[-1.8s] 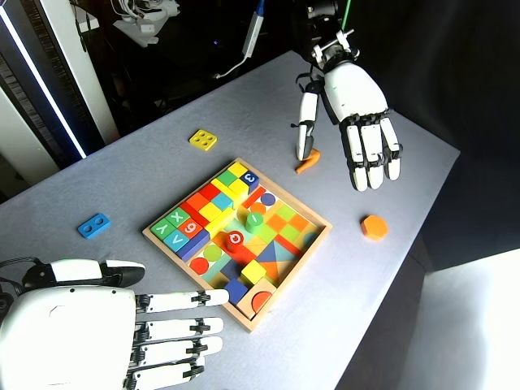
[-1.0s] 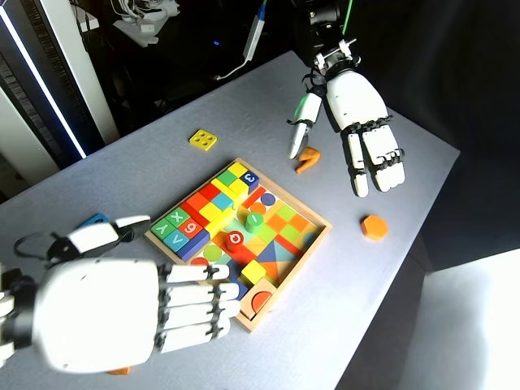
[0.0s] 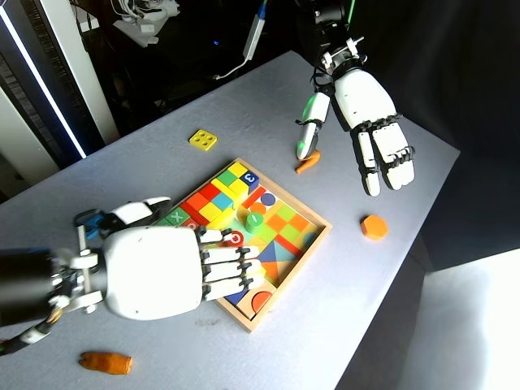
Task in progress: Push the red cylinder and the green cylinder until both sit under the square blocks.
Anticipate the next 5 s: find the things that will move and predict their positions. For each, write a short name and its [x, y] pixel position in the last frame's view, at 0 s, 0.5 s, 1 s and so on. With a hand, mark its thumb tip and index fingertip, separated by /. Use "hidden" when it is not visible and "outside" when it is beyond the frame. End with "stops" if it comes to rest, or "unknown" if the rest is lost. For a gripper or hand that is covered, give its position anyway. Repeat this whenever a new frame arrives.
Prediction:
red cylinder: [234, 241] [234, 241] [234, 241] [234, 241] [234, 241] [234, 241] [234, 241] [233, 241] [229, 243] [224, 246] [219, 251]
left robot hand: [171, 201]/[232, 235] [176, 198]/[235, 229] [182, 195]/[238, 223] [185, 197]/[241, 226] [187, 199]/[242, 229] [187, 202]/[242, 231] [187, 205]/[242, 233] [186, 206]/[240, 234] [182, 207]/[237, 236] [179, 210]/[232, 240] [173, 215]/[227, 245]

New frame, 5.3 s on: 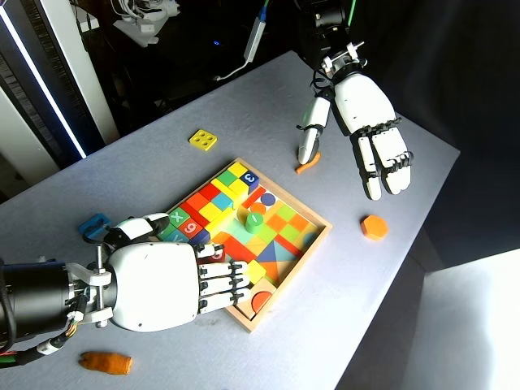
red cylinder: [215, 255] [209, 259] [204, 261] [201, 262] [198, 262] [197, 262] [197, 262] [197, 262] [197, 262] hidden hidden
left robot hand: [168, 218]/[223, 249] [162, 218]/[217, 251] [158, 221]/[212, 253] [154, 222]/[207, 254] [150, 220]/[203, 254] [148, 219]/[201, 253] [148, 219]/[201, 253] [150, 214]/[205, 251] [159, 205]/[217, 239] [174, 190]/[231, 218] [187, 181]/[243, 205]

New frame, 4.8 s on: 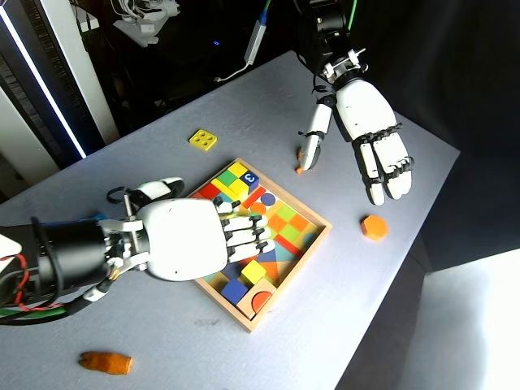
green cylinder: [254, 223] [254, 223] hidden hidden hidden hidden [254, 223] [254, 223] [252, 223] [247, 224] [241, 226]
left robot hand: [183, 182]/[240, 206] [192, 180]/[248, 203] [201, 181]/[256, 201] [207, 182]/[262, 201] [209, 185]/[263, 203] [212, 187]/[265, 204] [211, 191]/[264, 209] [210, 192]/[263, 210] [208, 193]/[260, 212] [203, 196]/[255, 215] [198, 198]/[250, 219]
right robot hand: [304, 170]/[379, 205] [301, 174]/[376, 210] [298, 178]/[372, 215] [297, 180]/[370, 219] stops

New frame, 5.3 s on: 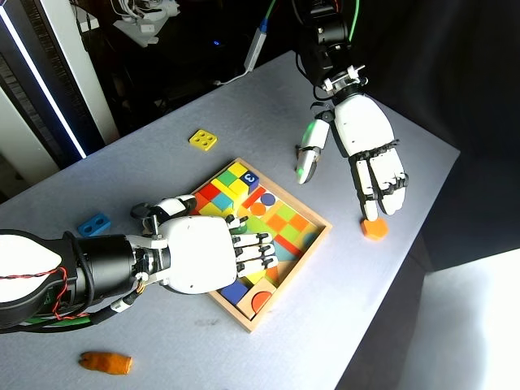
green cylinder: [238, 227] [234, 230] [229, 232] [223, 236] [217, 241] [213, 245] [211, 246] [209, 247] [208, 247] hidden hidden
left robot hand: [195, 200]/[247, 221] [190, 201]/[242, 224] [186, 203]/[238, 226] [180, 205]/[232, 229] [174, 209]/[226, 234] [169, 212]/[221, 237] [165, 213]/[217, 239] [161, 214]/[213, 241] [157, 214]/[209, 243] [162, 203]/[224, 239] [167, 192]/[239, 236]
right robot hand: [300, 183]/[371, 220] [299, 182]/[370, 220] [299, 182]/[369, 220] [299, 183]/[369, 219] [301, 182]/[370, 217] [303, 182]/[370, 217] [303, 182]/[371, 216] [302, 181]/[371, 216] [301, 181]/[371, 215] [304, 178]/[374, 211] [307, 175]/[376, 207]

